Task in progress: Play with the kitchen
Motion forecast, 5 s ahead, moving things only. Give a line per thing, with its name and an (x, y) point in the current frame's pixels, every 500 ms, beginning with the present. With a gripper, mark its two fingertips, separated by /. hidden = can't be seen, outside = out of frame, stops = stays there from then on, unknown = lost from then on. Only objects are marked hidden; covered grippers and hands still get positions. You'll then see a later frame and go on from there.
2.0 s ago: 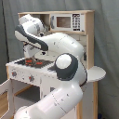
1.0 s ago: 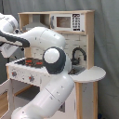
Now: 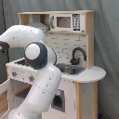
gripper: (4, 53)/outside outside outside outside outside outside outside outside outside outside outside

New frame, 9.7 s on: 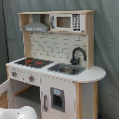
white oven door with window: (1, 103) (1, 103) (1, 103) (1, 103) (1, 103) (1, 103) (3, 104) (7, 106) (12, 106) (18, 106) (23, 104)
gripper: outside outside outside outside outside outside outside (5, 97)/(7, 106) (12, 97)/(13, 106) (18, 95)/(19, 104) (26, 93)/(26, 103)

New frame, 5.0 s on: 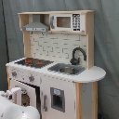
gripper: (26, 93)/(26, 103) (25, 92)/(25, 102) (19, 89)/(20, 99) (15, 86)/(17, 96) (11, 84)/(15, 94) (10, 82)/(15, 92) (10, 80)/(16, 90) (9, 79)/(16, 88) (8, 79)/(15, 87) (7, 80)/(14, 87) (6, 82)/(14, 88)

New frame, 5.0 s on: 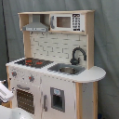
gripper: (6, 82)/(14, 88) (8, 83)/(15, 88) (10, 82)/(17, 86) (12, 80)/(20, 84) (17, 79)/(25, 82) (21, 79)/(29, 82) (25, 80)/(33, 83) (27, 80)/(35, 82) (26, 79)/(34, 81) (27, 79)/(35, 80) (28, 78)/(36, 80)

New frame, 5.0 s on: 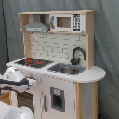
gripper: (28, 78)/(36, 80) (29, 78)/(33, 79) (31, 79)/(31, 79) (31, 79)/(31, 79) (31, 79)/(31, 79) (31, 79)/(31, 79) (31, 79)/(31, 79) (31, 78)/(31, 78) (31, 78)/(31, 78) (31, 78)/(31, 78) (29, 73)/(32, 83)

